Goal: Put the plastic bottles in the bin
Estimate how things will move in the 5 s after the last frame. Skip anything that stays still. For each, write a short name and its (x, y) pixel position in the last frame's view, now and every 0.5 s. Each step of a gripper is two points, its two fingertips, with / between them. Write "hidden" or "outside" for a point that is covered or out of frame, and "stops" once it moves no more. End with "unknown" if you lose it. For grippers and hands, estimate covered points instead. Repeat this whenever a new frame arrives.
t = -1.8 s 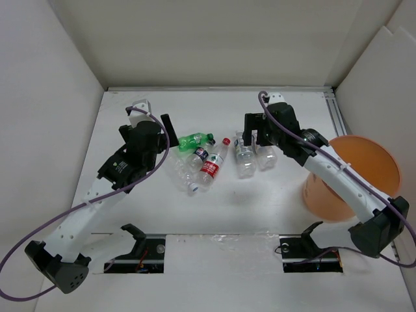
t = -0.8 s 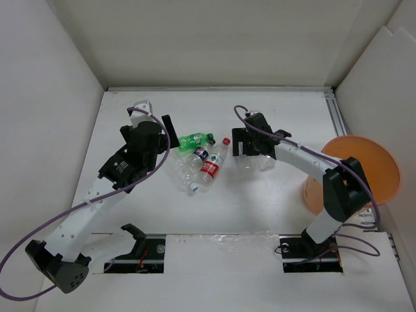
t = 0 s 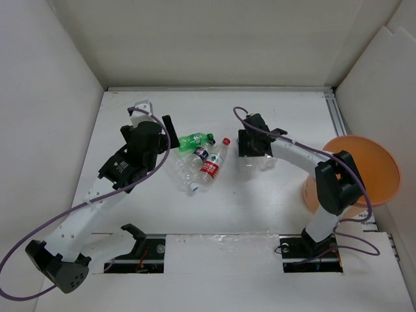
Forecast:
clear bottle with blue-green label: (246, 153) (300, 111) (357, 133) (347, 171) (342, 190) (342, 190) hidden hidden hidden hidden hidden
clear unlabelled bottle: (183, 173) (183, 173) (183, 173) (183, 173) (183, 173) (183, 173) (173, 173) (170, 153) (181, 122) (194, 118) (244, 108)
robot's left gripper: (146, 138)/(172, 132) (146, 138)/(173, 133) (152, 139)/(178, 134) (154, 141)/(180, 136) (161, 170)/(183, 159) (163, 172)/(182, 160) (164, 167)/(170, 161) (156, 143)/(164, 136) (180, 108)/(189, 107) (195, 103)/(201, 106) (184, 100)/(201, 100)
robot's right gripper: (241, 154)/(252, 153) (284, 106)/(298, 109) (345, 134)/(360, 142) (348, 144)/(376, 161) (323, 131)/(351, 140) (284, 136)/(308, 137) (267, 138)/(291, 135) (237, 146)/(255, 138) (204, 143)/(215, 134) (187, 141)/(194, 133) (203, 130)/(209, 127)

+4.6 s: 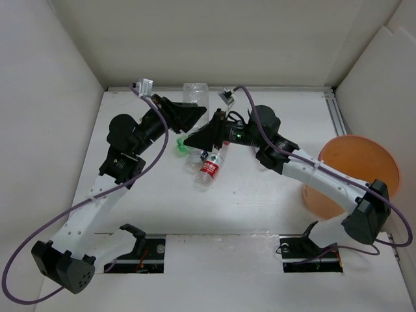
clear unlabelled bottle: (196, 118) (267, 107) (376, 156) (346, 183) hidden hidden hidden hidden hidden hidden hidden
green bottle: (194, 141) (194, 141) (194, 141) (194, 141) (194, 141) (194, 141) (194, 141) (194, 141) (195, 137) (198, 109) (213, 111)
bottle with red cap and red label: (213, 164) (213, 164) (213, 164) (213, 164) (213, 164) (213, 164) (213, 164) (213, 164) (216, 165) (224, 170) (232, 173)
robot's left gripper: (198, 104)/(205, 107) (168, 98)/(189, 92) (166, 119)/(187, 109) (157, 132)/(177, 118) (169, 129)/(190, 120) (184, 144)/(197, 125) (189, 148)/(194, 127) (186, 151)/(189, 133) (186, 145)/(187, 132) (189, 114)/(191, 102) (199, 85)/(208, 78)
robot's right gripper: (185, 141)/(188, 136) (252, 117)/(261, 117) (348, 153)/(364, 173) (357, 149)/(376, 173) (301, 128)/(327, 132) (286, 133)/(310, 133) (284, 137)/(307, 136) (283, 137)/(306, 135) (282, 138)/(305, 136) (278, 135)/(301, 133) (248, 135)/(267, 123)

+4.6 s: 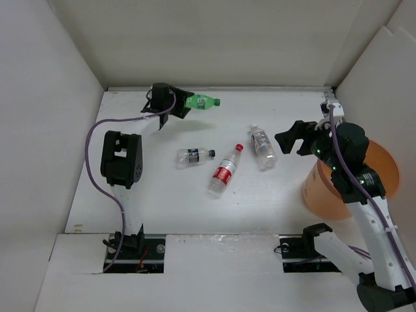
green bottle: (199, 102) (216, 112) (233, 123) (276, 133) (339, 143) (352, 168) (341, 180) hidden hidden hidden hidden
bottle with red cap and red label: (226, 170) (233, 173) (241, 177) stops
robot's left gripper: (190, 107)/(193, 95) (202, 90)/(212, 84) (222, 111)/(231, 111) (229, 114)/(243, 113) (204, 110)/(224, 104) (186, 119)/(209, 113) (203, 135)/(226, 144) (201, 138)/(219, 151) (197, 145)/(214, 158) (191, 148)/(208, 157) (195, 142)/(200, 144)
robot's right gripper: (276, 135)/(298, 132) (242, 135)/(261, 122) (227, 133)/(246, 119) (225, 131)/(237, 121) (331, 118)/(349, 127) (363, 139)/(384, 163) (331, 120)/(355, 134) (302, 127)/(324, 129) (296, 131)/(318, 132) (295, 132)/(317, 131) (290, 131)/(311, 130)

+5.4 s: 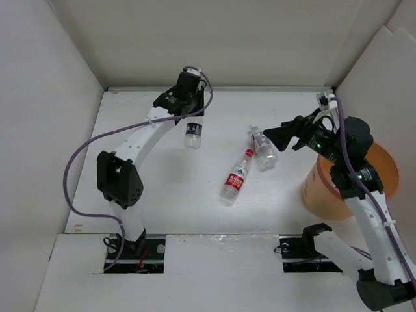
small bottle with black cap and dark label: (194, 129) (209, 111) (214, 114) (314, 131) (356, 153) (337, 174) (337, 174) hidden (337, 174) stops
bottle with red cap and red label: (237, 176) (239, 177) (239, 177) (237, 176) (237, 176) (236, 176) (227, 174) (216, 136) (223, 110) (258, 104) (345, 120)
robot's left gripper: (195, 110)/(201, 111) (210, 80)/(215, 81) (204, 87)/(220, 88) (195, 94)/(216, 95) (225, 130)/(249, 136) (227, 156)/(249, 163) (229, 168)/(236, 169) (215, 134)/(224, 133) (231, 104)/(240, 106) (219, 94)/(243, 98) (212, 93)/(239, 93)
robot's right gripper: (264, 130)/(280, 123) (207, 139)/(218, 127) (195, 121)/(202, 116) (319, 105)/(331, 113) (355, 137)/(372, 161) (344, 131)/(366, 149) (328, 131)/(351, 143) (257, 142)/(271, 136) (218, 147)/(224, 132) (215, 126)/(220, 120) (340, 120)/(349, 130)

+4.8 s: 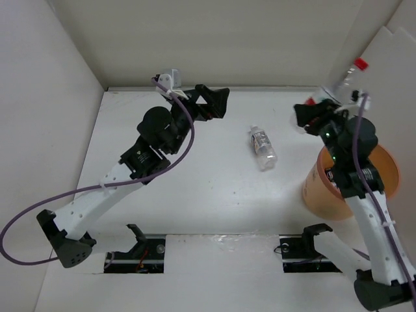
bottle with red cap and red label: (330, 97) (376, 168) (346, 158) (348, 164) (350, 167) stops
clear bottle with white cap and grey-blue label: (263, 148) (263, 148) (263, 148) (263, 148) (259, 148) (235, 141) (241, 113) (266, 105) (316, 104) (385, 150) (344, 164)
robot's left gripper: (201, 89)/(227, 88) (235, 109)/(260, 110) (244, 133)/(267, 133) (248, 134)/(271, 129) (255, 142)/(265, 138) (229, 138)/(241, 134) (223, 107)/(235, 107) (215, 109)/(233, 108) (193, 106)/(217, 101) (189, 114)/(213, 109) (182, 121)/(208, 117)
robot's right gripper: (296, 104)/(306, 108) (365, 150)/(375, 176) (366, 148)/(378, 175) (345, 137)/(362, 156) (317, 135)/(337, 145) (282, 135)/(300, 133) (230, 142)/(239, 133) (212, 136)/(220, 131) (289, 114)/(303, 117) (358, 143)/(373, 167) (341, 137)/(361, 155)

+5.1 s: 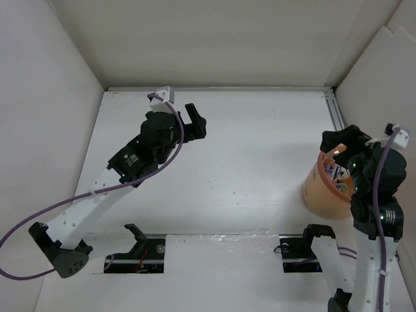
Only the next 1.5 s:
robot's left gripper: (178, 123)/(204, 120) (170, 142)/(195, 149) (170, 165)/(188, 183) (174, 166)/(192, 182)
robot's right gripper: (325, 132)/(347, 144) (239, 165)/(260, 153) (225, 193)/(245, 179) (227, 188)/(247, 175)

